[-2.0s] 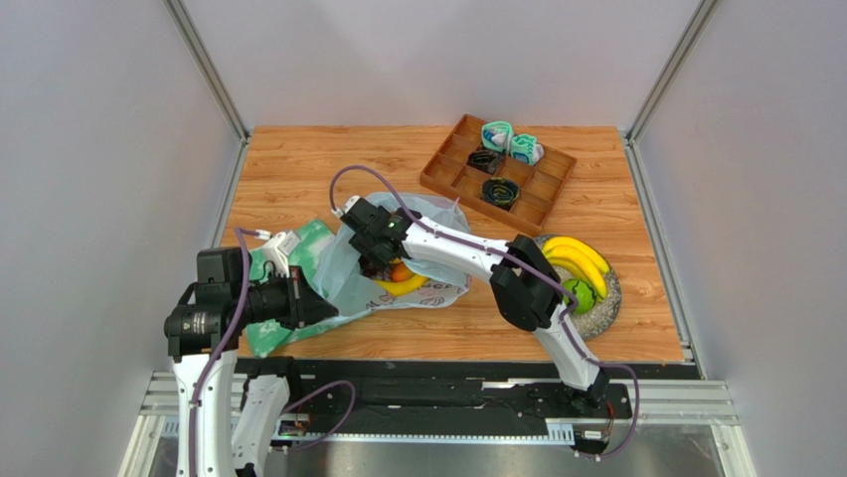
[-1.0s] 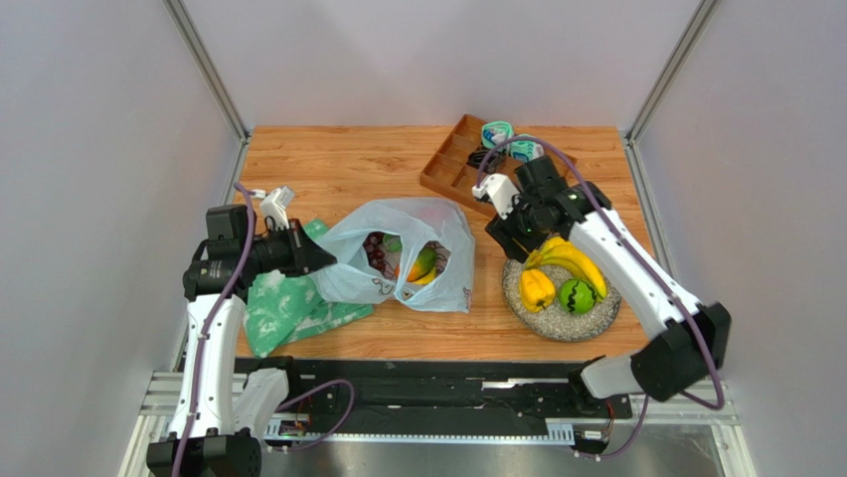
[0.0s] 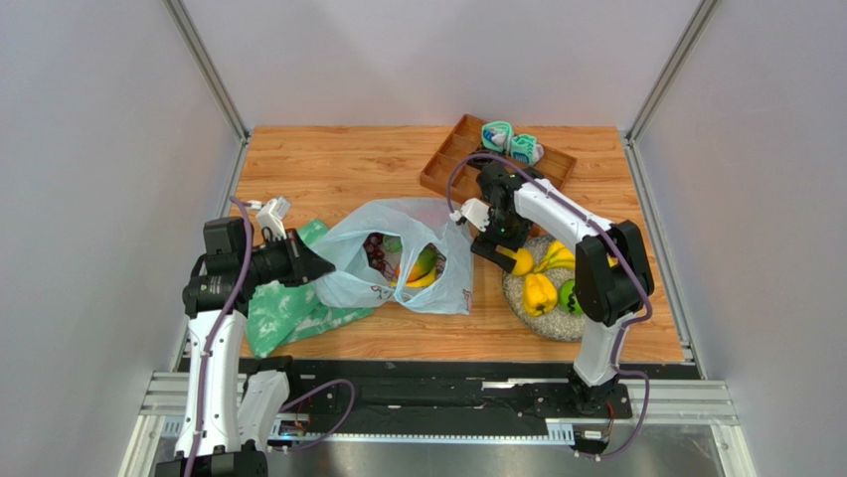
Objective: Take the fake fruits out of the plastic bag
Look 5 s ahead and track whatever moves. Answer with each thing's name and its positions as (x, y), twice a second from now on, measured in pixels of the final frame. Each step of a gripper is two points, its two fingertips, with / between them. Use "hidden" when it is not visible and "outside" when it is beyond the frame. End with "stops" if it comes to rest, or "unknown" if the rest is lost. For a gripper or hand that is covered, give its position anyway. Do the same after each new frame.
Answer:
light blue plastic bag: (398, 258) (398, 258) (396, 262) (401, 269) (402, 280) (402, 280) (402, 272) (400, 257) (406, 289) (409, 298) (410, 299)
pink dragon fruit: hidden hidden hidden (434, 226) hidden hidden hidden (445, 252) (438, 292) (428, 311) (429, 316)
orange: (408, 272) (408, 272) (406, 272) (387, 266) (393, 268) (393, 269) (393, 270) hidden (429, 281) (425, 285) (413, 297)
single yellow banana: (416, 280) (416, 281) (414, 284) (390, 286) (392, 289) (392, 290) (394, 291) hidden hidden hidden hidden
dark red grapes: (376, 252) (376, 252) (377, 256) (366, 261) (369, 264) (369, 265) (371, 261) (374, 248) (382, 272) (385, 280) (383, 285)
robot's left gripper: (333, 266)/(333, 266) (337, 267)/(337, 267) (339, 276)/(339, 276) (328, 274)/(328, 274) (331, 284)/(331, 284) (331, 273)/(331, 273) (330, 269)/(330, 269) (319, 224)/(319, 224) (337, 286)/(337, 286) stops
robot's right gripper: (509, 271)/(521, 242) (469, 232)/(487, 199) (377, 258)/(382, 246) (398, 295)/(406, 278) (415, 260)/(413, 240) (419, 278)/(417, 236) (443, 270)/(444, 266) (454, 187)/(454, 186) (490, 285)/(498, 249) (400, 271)/(397, 240) (418, 301)/(416, 288)

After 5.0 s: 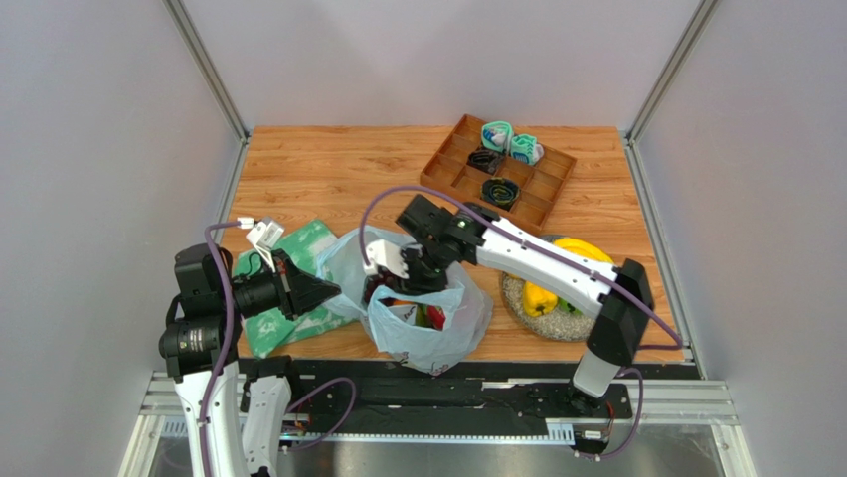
light blue plastic bag: (410, 299) (415, 311) (416, 313) (417, 314) (416, 307) (412, 284) stops
pink dragon fruit: (429, 316) (450, 320) (449, 317) (448, 314) (435, 301) (398, 252) (433, 199) (534, 256) (555, 314) stops
green-orange mango: hidden (412, 295) hidden hidden hidden (429, 307) stops
orange: (413, 297) (422, 284) hidden hidden hidden (428, 285) (423, 281) stops
single yellow banana: hidden (409, 311) (409, 311) (409, 311) hidden hidden hidden hidden hidden hidden (434, 318)
small green watermelon: (576, 296) hidden hidden hidden hidden (576, 296) (576, 296) (576, 296) (576, 292) (575, 280) (573, 277)
robot's left gripper: (340, 286)/(340, 286) (344, 293)/(344, 293) (340, 300)/(340, 300) (342, 298)/(342, 298) (341, 294)/(341, 294) (338, 267)/(338, 267) (332, 237)/(332, 237) (332, 235)/(332, 235) (333, 242)/(333, 242) stops
robot's right gripper: (418, 301)/(416, 288) (471, 323)/(463, 295) (443, 306)/(436, 278) (454, 326)/(443, 289) (443, 309)/(436, 279) (407, 278)/(405, 242) (435, 224)/(452, 187) (534, 286)/(541, 251) (574, 342)/(561, 310) (574, 334)/(559, 306) (579, 336)/(560, 302)

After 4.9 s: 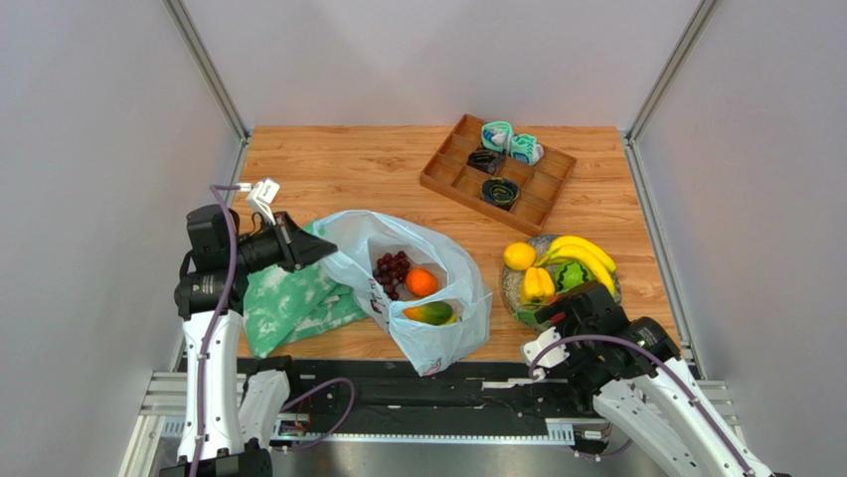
light blue plastic bag: (409, 288) (409, 288) (409, 289) (409, 294) (411, 309) (412, 311) (410, 307) stops
green-orange mango: (429, 313) (429, 312) (429, 312) hidden hidden hidden hidden (408, 272) (555, 216) (611, 303) (609, 307)
single yellow banana: (434, 318) (434, 318) (434, 318) hidden (418, 333) (423, 332) (431, 332) (422, 325) stops
robot's left gripper: (335, 245)/(335, 245) (336, 244)/(336, 244) (340, 257)/(340, 257) (339, 263)/(339, 263) (328, 289)/(328, 289) (326, 298)/(326, 298) (333, 300)/(333, 300) (333, 285)/(333, 285) (331, 270)/(331, 270) stops
robot's right gripper: (578, 336)/(560, 302) (581, 339)/(559, 304) (490, 219)/(498, 174) (410, 322)/(409, 299) (436, 356)/(433, 325) (420, 343)/(421, 302) (410, 323)/(411, 299) (407, 286)/(408, 262) (538, 208)/(557, 194) (597, 308)/(616, 299) (596, 316)/(615, 307)

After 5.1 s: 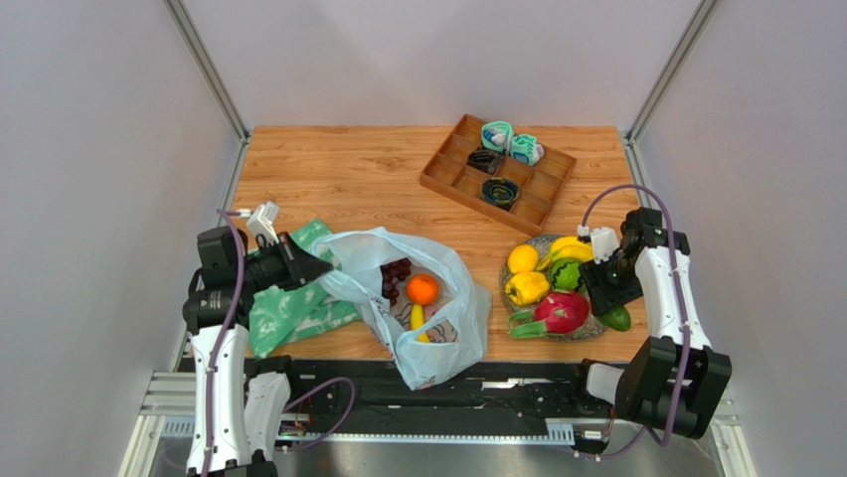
orange: (422, 289) (422, 289) (422, 290) (422, 291) (420, 291) (423, 292) (422, 293) hidden (417, 271) (494, 240) (538, 239)
dark red grapes: (394, 277) (394, 279) (395, 280) (394, 284) (392, 291) hidden hidden hidden (385, 295) (389, 286) (389, 285)
robot's left gripper: (331, 265)/(331, 265) (333, 267)/(333, 267) (338, 278)/(338, 278) (334, 282)/(334, 282) (335, 285)/(335, 285) (336, 283)/(336, 283) (335, 281)/(335, 281) (331, 279)/(331, 279) (336, 275)/(336, 275) (336, 269)/(336, 269) (335, 268)/(335, 268)
robot's right gripper: (595, 313)/(615, 305) (585, 300)/(621, 287) (472, 240)/(484, 206) (410, 284)/(416, 254) (412, 292)/(418, 259) (407, 289)/(409, 262) (418, 313)/(417, 280) (423, 302)/(422, 274) (403, 282)/(403, 258) (475, 240)/(484, 218) (523, 242)/(534, 225)

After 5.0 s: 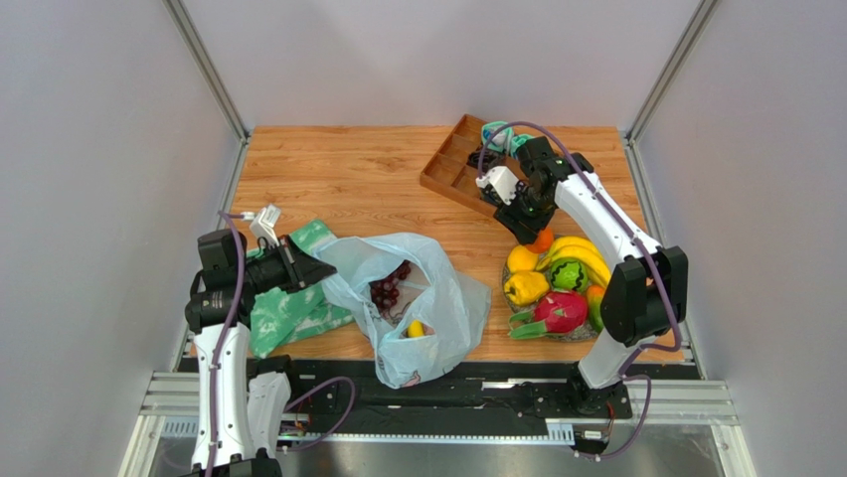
robot's right gripper: (523, 242)/(534, 225) (535, 244)/(545, 227) (533, 257)/(548, 228) (526, 223)/(547, 194) (394, 294)/(396, 264) (438, 342)/(437, 313) (414, 329)/(421, 298) (412, 318)/(413, 314) (406, 268)/(409, 258) (414, 334)/(424, 304) (420, 320)/(423, 308)

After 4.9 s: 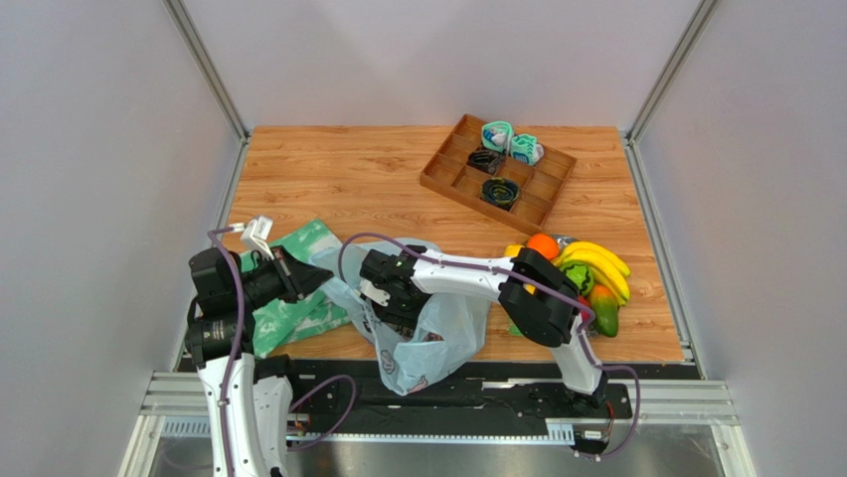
light blue plastic bag: (410, 313) (406, 293) (406, 283) (411, 287) (412, 289) (413, 291) (415, 298) (417, 308) (410, 291) (404, 293) (413, 288)
single yellow banana: hidden hidden (376, 236) (429, 224) (558, 257) (557, 268) (557, 271) hidden (557, 271) stops
dark red grapes: hidden hidden hidden (401, 274) (401, 275) (401, 276) (400, 280) (400, 286) (395, 289) (388, 287) (412, 290)
robot's left gripper: (331, 271)/(331, 271) (331, 269)/(331, 269) (330, 258)/(330, 258) (325, 251)/(325, 251) (326, 255)/(326, 255) (326, 257)/(326, 257) (329, 264)/(329, 264) (331, 279)/(331, 279) (332, 292)/(332, 292) (333, 293)/(333, 293) (329, 270)/(329, 270)
robot's right gripper: (420, 328)/(425, 310) (399, 268)/(402, 255) (340, 245)/(343, 234) (439, 191)/(447, 178) (540, 270)/(548, 262) (523, 266)/(549, 244) (394, 223)/(404, 202) (383, 278)/(404, 259) (390, 286)/(415, 266) (376, 285)/(378, 283) (408, 274)/(408, 272)

